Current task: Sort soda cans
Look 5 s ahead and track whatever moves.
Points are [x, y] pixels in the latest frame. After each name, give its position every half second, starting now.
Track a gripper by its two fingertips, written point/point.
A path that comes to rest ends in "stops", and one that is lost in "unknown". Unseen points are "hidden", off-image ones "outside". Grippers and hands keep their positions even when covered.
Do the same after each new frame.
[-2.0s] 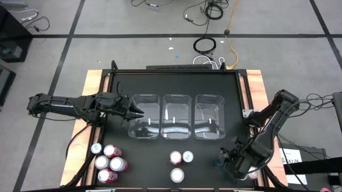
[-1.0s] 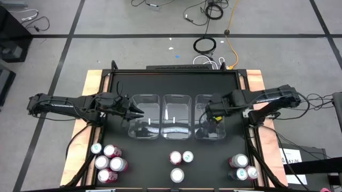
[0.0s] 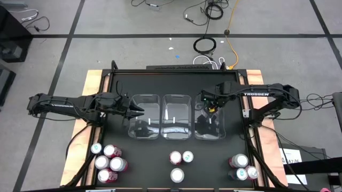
robot's right gripper: [213, 107]/[219, 102] [212, 108]/[219, 102] [212, 109]/[219, 102] [212, 109]/[221, 102] [213, 107]/[223, 100] [216, 101]/[226, 97] [217, 100]/[227, 96] [217, 100]/[227, 96] [217, 99]/[227, 95] [217, 98]/[227, 95] [218, 102]/[227, 96]

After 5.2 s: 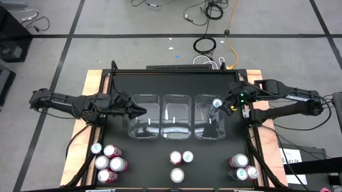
robot's left gripper: [147, 111]/[147, 112] [150, 118]/[150, 119] [158, 126]/[158, 127] [162, 123]/[164, 128] [162, 113]/[166, 124] [165, 113]/[168, 124] [165, 114]/[168, 126] [168, 122]/[171, 136] [175, 140]/[175, 156] [177, 148]/[177, 164] [177, 150]/[176, 164]
robot's right gripper: [218, 107]/[225, 100] [219, 118]/[223, 109] [218, 126]/[222, 115] [217, 128]/[222, 118] [218, 130]/[222, 119] [218, 130]/[222, 119] [218, 129]/[222, 118] [218, 129]/[222, 118] [218, 130]/[222, 118] [219, 131]/[222, 119] [221, 134]/[223, 121]

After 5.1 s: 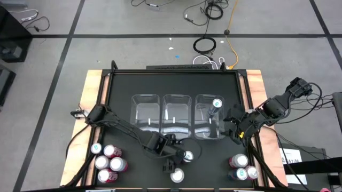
red soda can: hidden hidden hidden [176, 153] [176, 140] [178, 126] [179, 115] [181, 104] [183, 99] stops
clear plastic bin: [176, 117] [176, 117] [176, 117] [176, 117] [177, 113] [177, 110] stops
robot's left gripper: [177, 149]/[176, 164] [177, 149]/[177, 163] [177, 148]/[177, 161] [177, 146]/[177, 160] [175, 130]/[177, 144] [175, 126]/[176, 137] [180, 110]/[181, 122] [180, 93]/[182, 104] [182, 91]/[184, 101] stops
robot's right gripper: [221, 134]/[223, 121] [221, 134]/[223, 121] [221, 134]/[223, 121] [221, 134]/[223, 121] [221, 133]/[223, 121] [220, 132]/[223, 120] [218, 127]/[222, 116] stops

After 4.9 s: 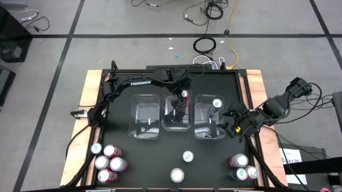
robot's left gripper: [181, 90]/[185, 102] [179, 87]/[183, 99] [173, 103]/[178, 118] [169, 124]/[175, 139] [169, 137]/[174, 154] [169, 152]/[175, 169] [176, 163]/[183, 178] [173, 168]/[181, 182] [174, 166]/[182, 180] [175, 165]/[181, 177] [173, 163]/[180, 176]
robot's right gripper: [217, 125]/[223, 115] [217, 125]/[223, 115] [217, 126]/[222, 116] [217, 127]/[222, 116] [217, 130]/[222, 119] [217, 130]/[222, 119] [219, 132]/[222, 121] stops

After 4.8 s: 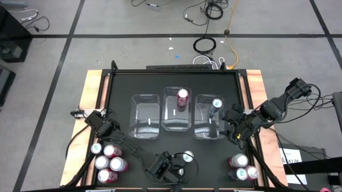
silver and red soda can: [177, 172] hidden hidden [160, 111] [156, 109] [153, 108] [155, 108] stops
robot's left gripper: [175, 165]/[181, 177] [167, 156]/[174, 168] [161, 119]/[165, 133] [161, 100]/[161, 114] [155, 99]/[155, 111] [153, 100]/[154, 110] [155, 98]/[157, 109] [155, 98]/[157, 109] [154, 97]/[156, 109] [150, 92]/[154, 104] [150, 110]/[155, 122]
robot's right gripper: [219, 133]/[222, 120] [219, 133]/[222, 120] [218, 133]/[220, 120] [212, 131]/[215, 118] stops

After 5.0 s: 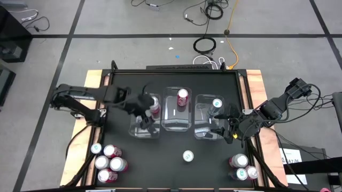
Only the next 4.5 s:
slim silver-teal can: [188, 156] [188, 156] [188, 156] [188, 156] [188, 155] [188, 153] [192, 145] [204, 129] [209, 121] [205, 115]
robot's left gripper: [150, 110]/[155, 122] [154, 128]/[157, 142] [164, 138]/[163, 153] [162, 139]/[161, 154] stops
robot's right gripper: [211, 130]/[214, 118] [211, 129]/[214, 116] [199, 149]/[200, 135] [190, 161]/[190, 147] [186, 164]/[187, 150] [185, 158]/[185, 148] [186, 156]/[186, 146] [202, 131]/[206, 123] [205, 123]/[210, 118] [200, 110]/[206, 105]

